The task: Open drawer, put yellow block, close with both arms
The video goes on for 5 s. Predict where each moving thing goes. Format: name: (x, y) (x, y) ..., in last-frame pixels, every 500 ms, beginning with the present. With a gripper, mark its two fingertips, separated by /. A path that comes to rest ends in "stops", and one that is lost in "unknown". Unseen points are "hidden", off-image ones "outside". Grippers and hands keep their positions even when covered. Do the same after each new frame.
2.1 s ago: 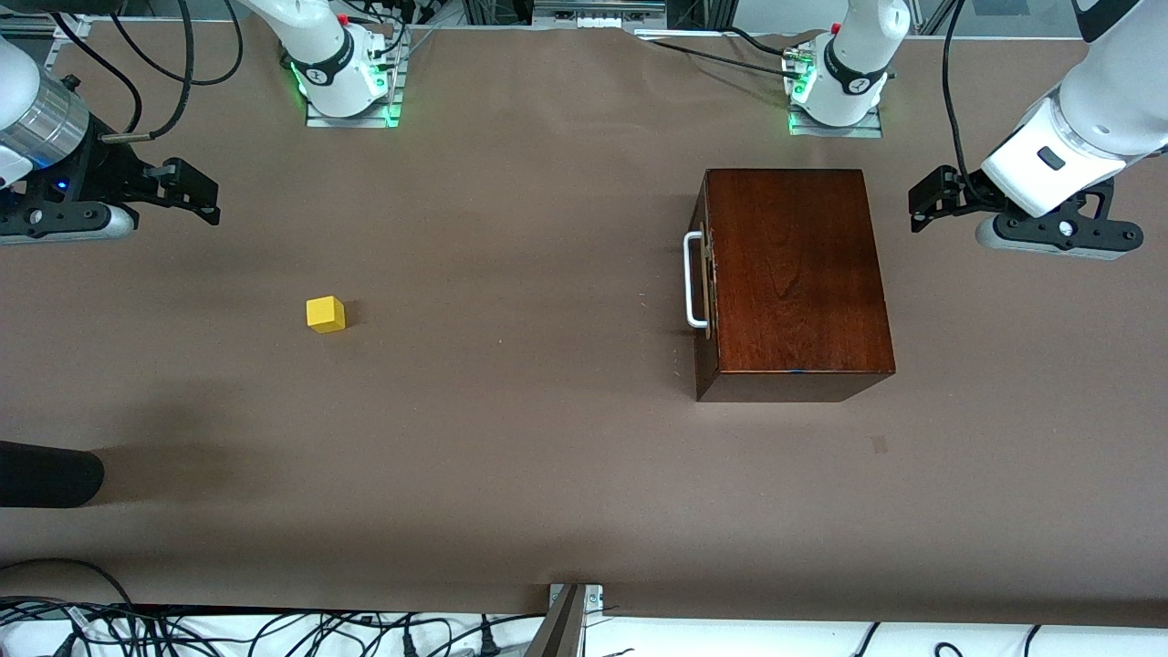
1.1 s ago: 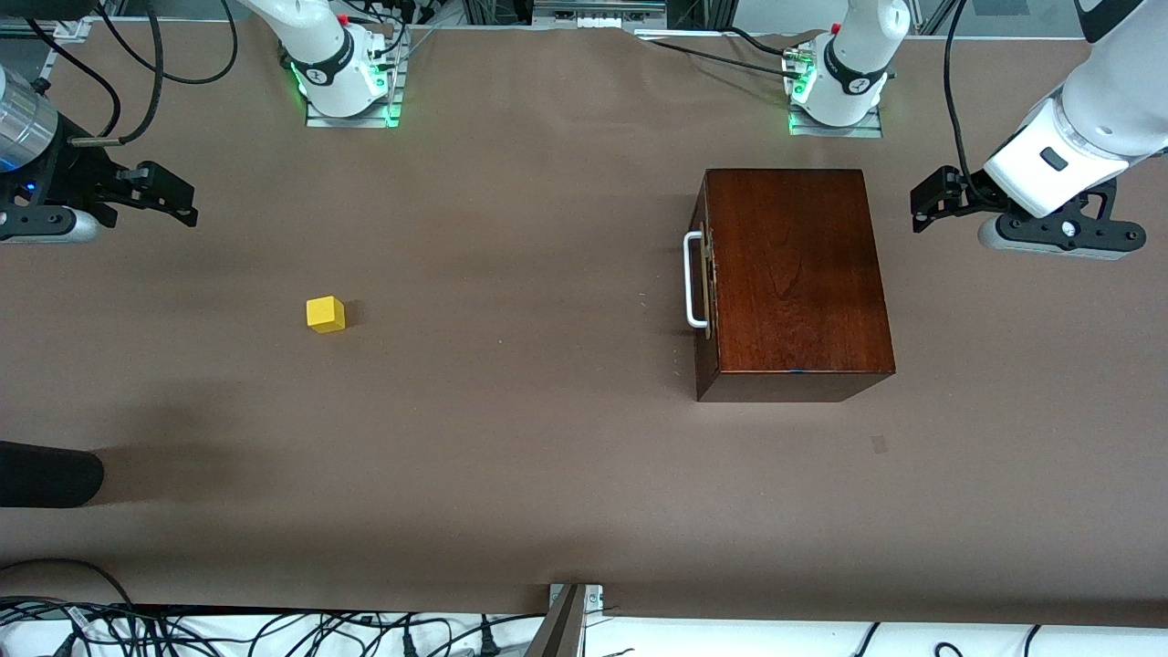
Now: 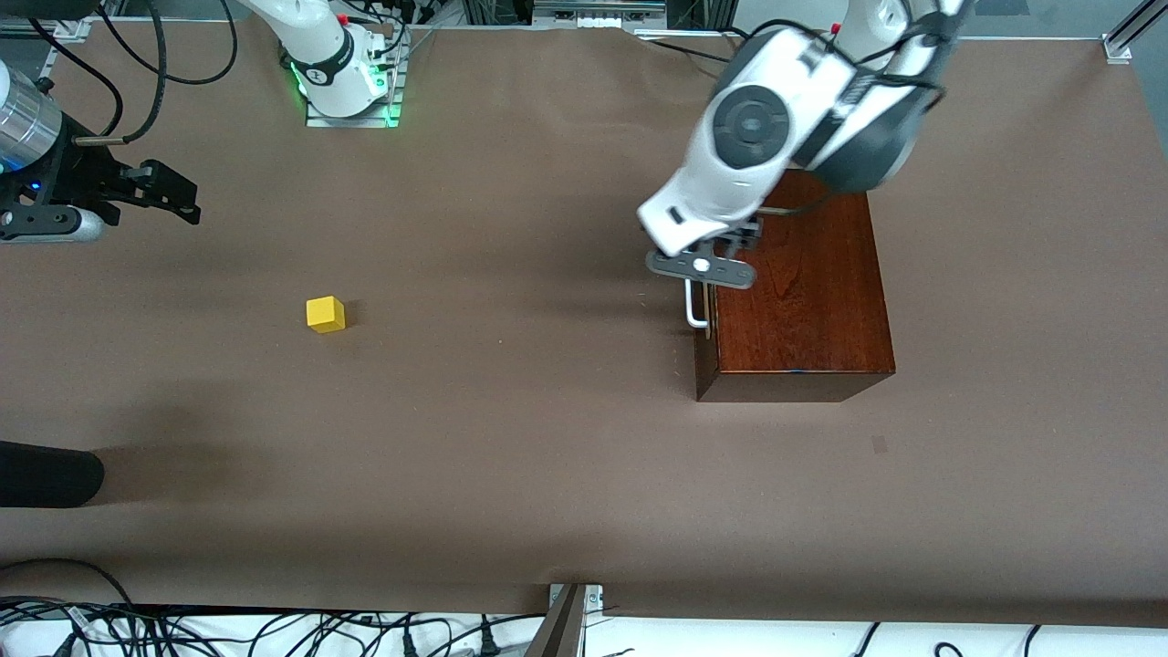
wooden drawer with white handle: (761, 279) (761, 279) (761, 279) (761, 279) (757, 279) (754, 279) (741, 279) (728, 279) (720, 279) (710, 279) (700, 279)
robot's left gripper: (666, 234)/(725, 245) (624, 242)/(678, 250) (635, 252)/(687, 256) (640, 264)/(689, 264) (644, 274)/(692, 271) (637, 275)/(684, 271) (624, 277)/(673, 273) (608, 277)/(657, 273) (600, 280)/(649, 275) (577, 274)/(627, 270) (577, 273)/(626, 270)
robot's right gripper: (121, 218)/(194, 218) (121, 218)/(194, 218) (121, 218)/(194, 218) (120, 221)/(194, 221) (124, 226)/(197, 226) (124, 226)/(197, 226) (124, 226)/(197, 226) (130, 240)/(203, 240) (167, 269)/(234, 265) (222, 308)/(280, 305) (263, 315)/(314, 312)

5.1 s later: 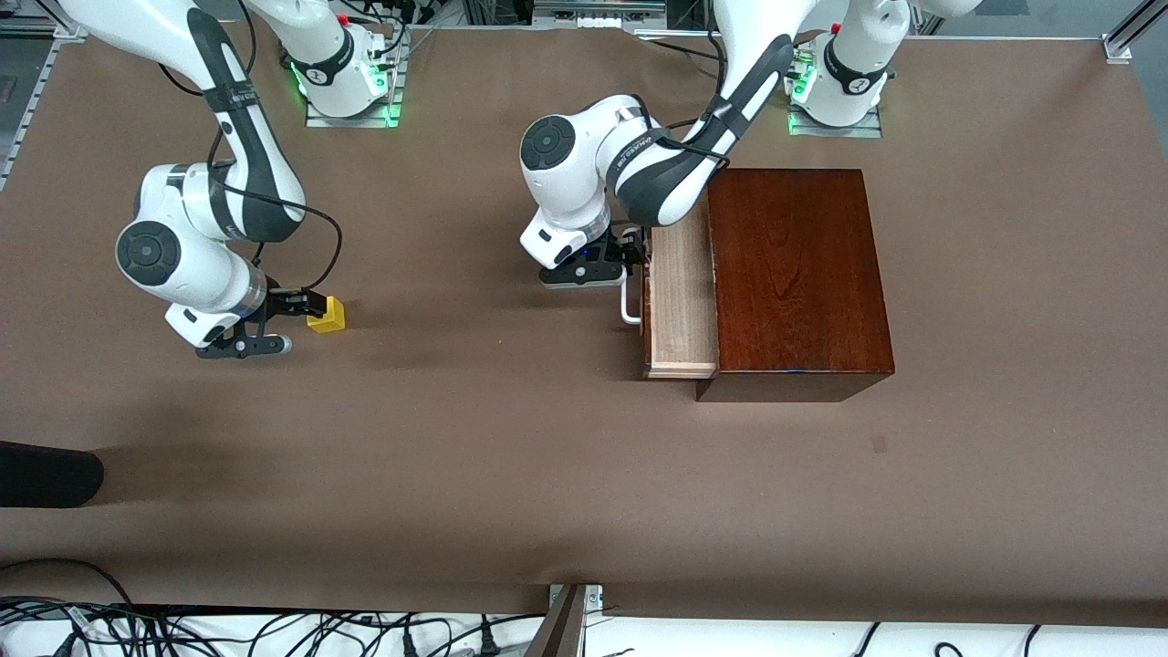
yellow block: (325, 314) (325, 314) (325, 314) (336, 314) (355, 315) (412, 303) (550, 258) (672, 205) (676, 216) (672, 234) (668, 250)
robot's left gripper: (577, 273)/(627, 270) (577, 271)/(626, 269) (572, 263)/(622, 262) (586, 251)/(644, 247) (726, 280)/(797, 270) (840, 266)/(919, 266) (945, 257)/(1018, 260) (933, 225)/(1004, 227) (938, 225)/(1010, 227) (941, 222)/(1014, 230) (949, 237)/(1024, 246)
robot's right gripper: (265, 316)/(316, 313) (290, 319)/(338, 315) (294, 317)/(340, 313) (308, 316)/(337, 314) (322, 326)/(350, 322) (381, 314)/(411, 302) (542, 265)/(565, 242) (666, 218)/(678, 193) (675, 228)/(677, 203) (674, 250)/(672, 226) (668, 264)/(664, 240)

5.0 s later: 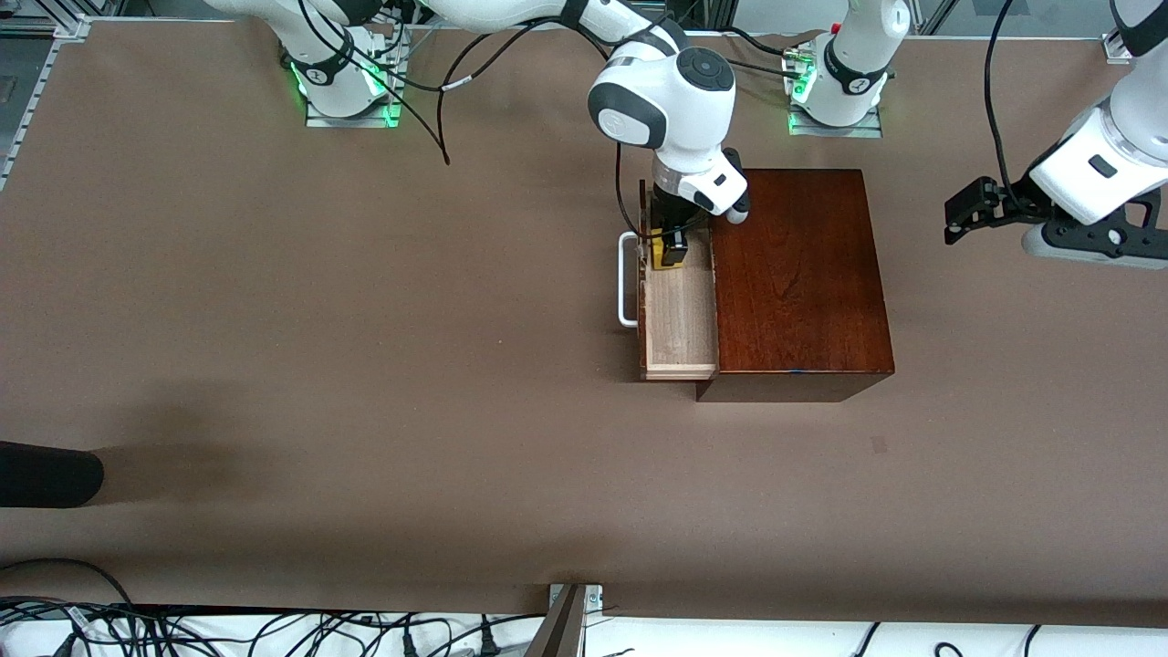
wooden drawer with white handle: (695, 279) (695, 279) (695, 279) (695, 279) (695, 279) (695, 279) (695, 279) (695, 279) (696, 279) (707, 279) (728, 279)
robot's left gripper: (949, 236)/(1024, 245) (950, 248)/(1024, 257) (949, 247)/(1024, 256) (936, 238)/(1010, 249) (828, 188)/(893, 215) (651, 219)/(698, 264) (547, 253)/(569, 305) (537, 264)/(542, 315) (594, 263)/(589, 311) (616, 264)/(609, 311) (649, 268)/(644, 315)
robot's right gripper: (668, 264)/(664, 240) (666, 273)/(662, 237) (668, 246)/(669, 200) (502, 291)/(540, 236) (274, 299)/(353, 253) (152, 260)/(232, 238) (117, 262)/(191, 251) stops

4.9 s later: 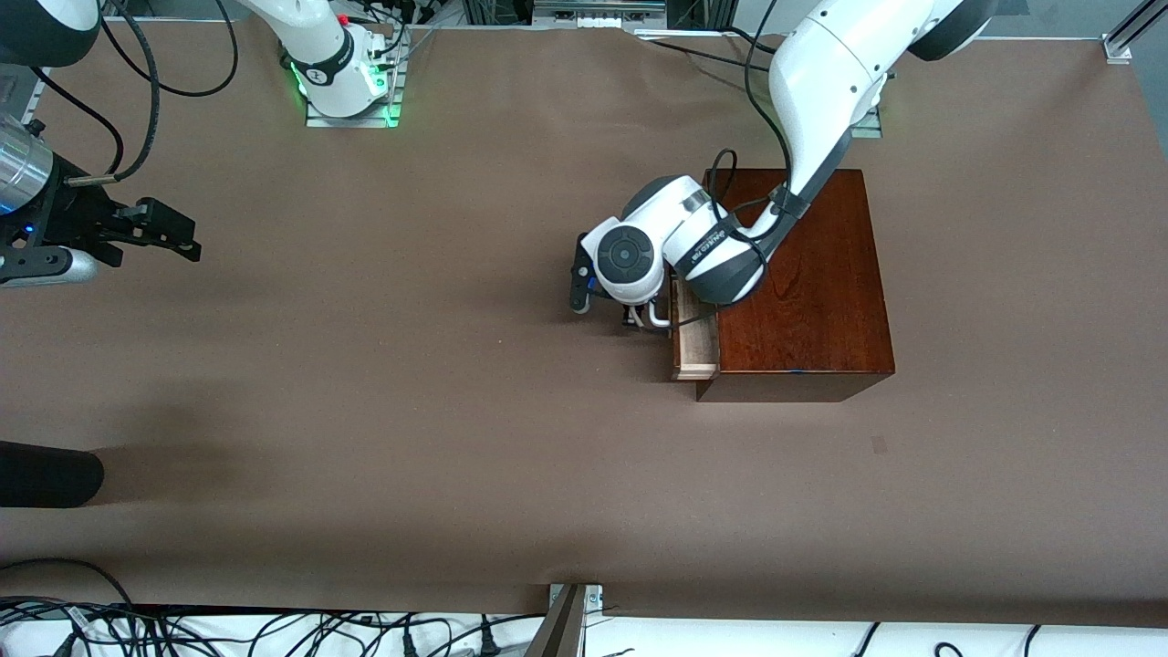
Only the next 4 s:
wooden drawer with white handle: (726, 279) (738, 279) (749, 279) (761, 279) stops
robot's left gripper: (641, 267)/(635, 314) (673, 274)/(669, 322) (677, 274)/(674, 322) (683, 273)/(685, 325) (749, 226)/(776, 283) (891, 214)/(951, 265) (952, 239)/(1030, 249) (986, 230)/(1058, 233) (981, 228)/(1054, 235)

